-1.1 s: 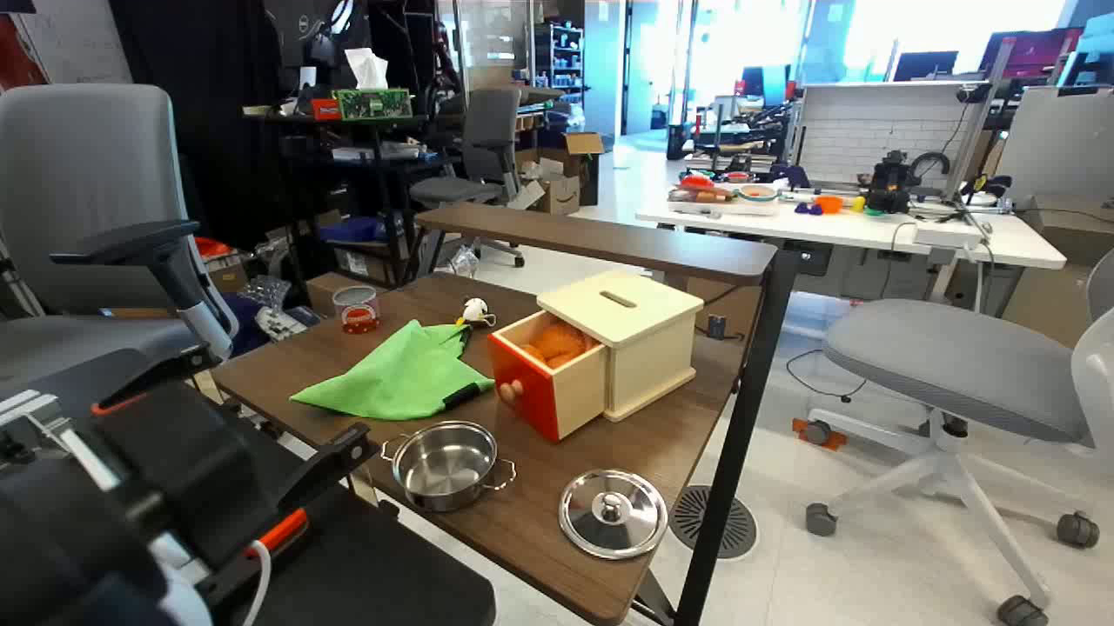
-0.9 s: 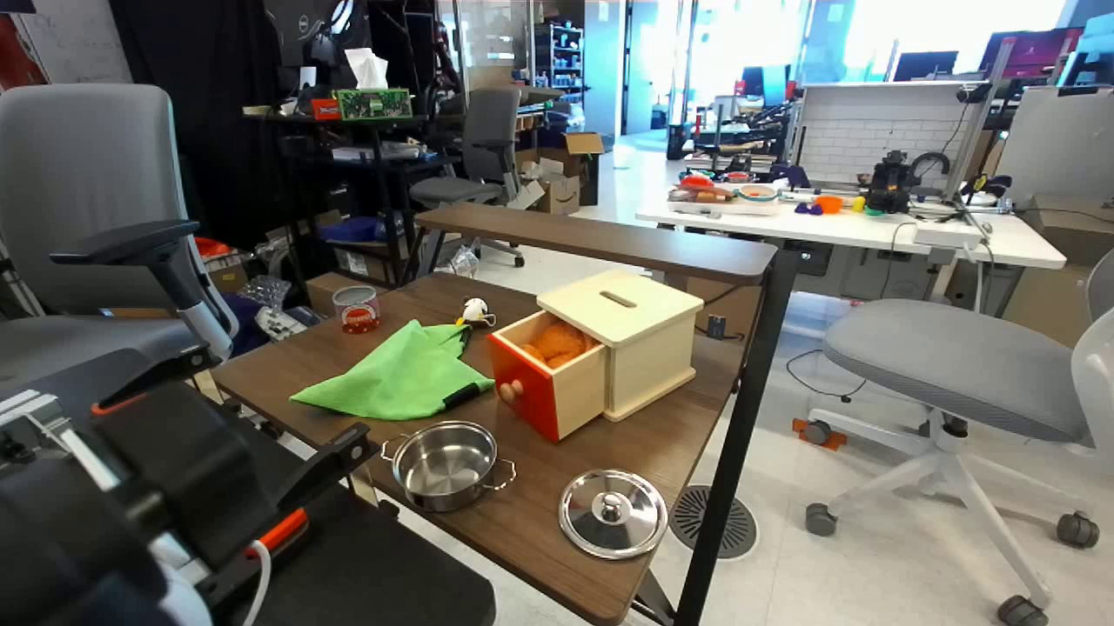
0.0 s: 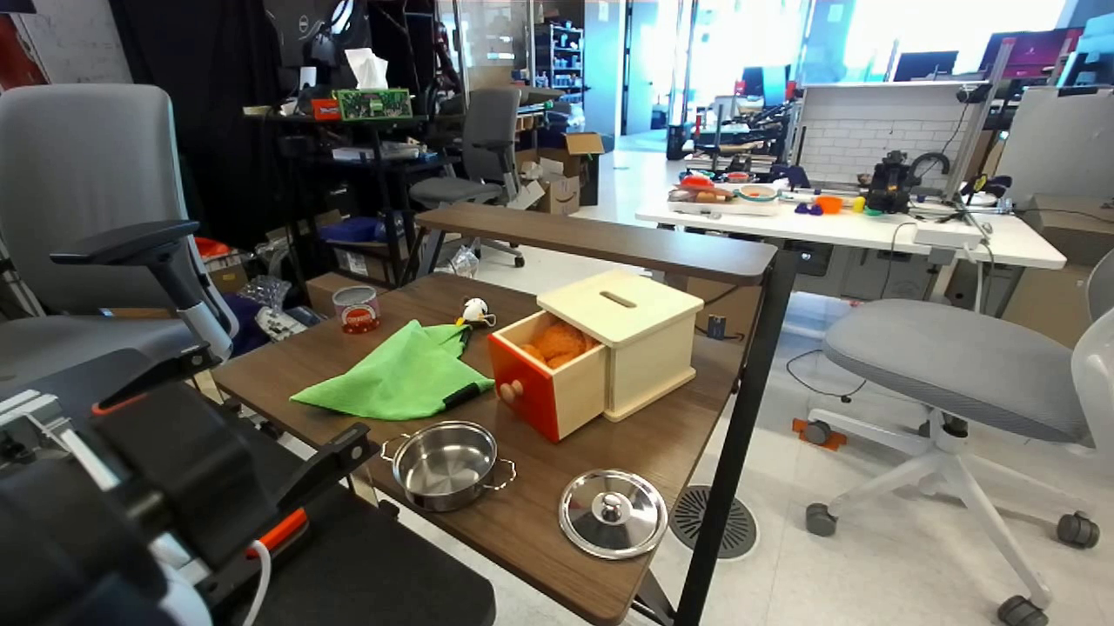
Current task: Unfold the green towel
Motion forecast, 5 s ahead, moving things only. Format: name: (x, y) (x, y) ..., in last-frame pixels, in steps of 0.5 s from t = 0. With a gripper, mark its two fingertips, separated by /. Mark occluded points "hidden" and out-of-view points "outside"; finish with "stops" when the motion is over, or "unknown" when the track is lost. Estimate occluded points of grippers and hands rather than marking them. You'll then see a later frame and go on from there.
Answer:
green towel: (399, 376) (399, 376) (399, 376) (399, 376) (399, 376) (399, 376) (399, 376) (399, 376) (399, 378) (401, 378) (381, 352)
gripper: outside (268, 152)/(229, 134) (365, 291)/(325, 266) (387, 329)/(347, 302) (406, 331)/(368, 304) (430, 379)/(396, 351) (464, 390)/(430, 363) (482, 404)/(450, 380) (474, 410)/(460, 399) (474, 385)/(473, 384) (412, 299)/(411, 298)

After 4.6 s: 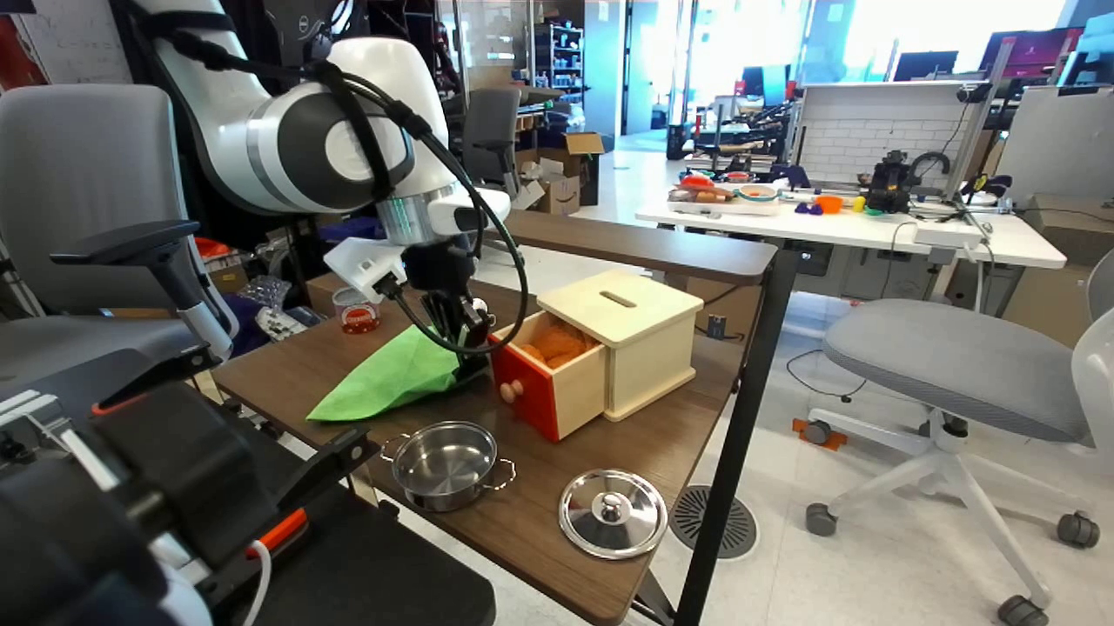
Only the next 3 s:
green towel: (402, 376) (376, 346) (357, 351) (340, 359) (350, 365) (356, 364) (362, 363)
gripper: (472, 371)/(471, 370) (388, 284)/(387, 283) (299, 275)/(298, 275) (283, 314)/(281, 313) (280, 344)/(279, 343) (303, 351)/(283, 337) (331, 316)/(292, 289)

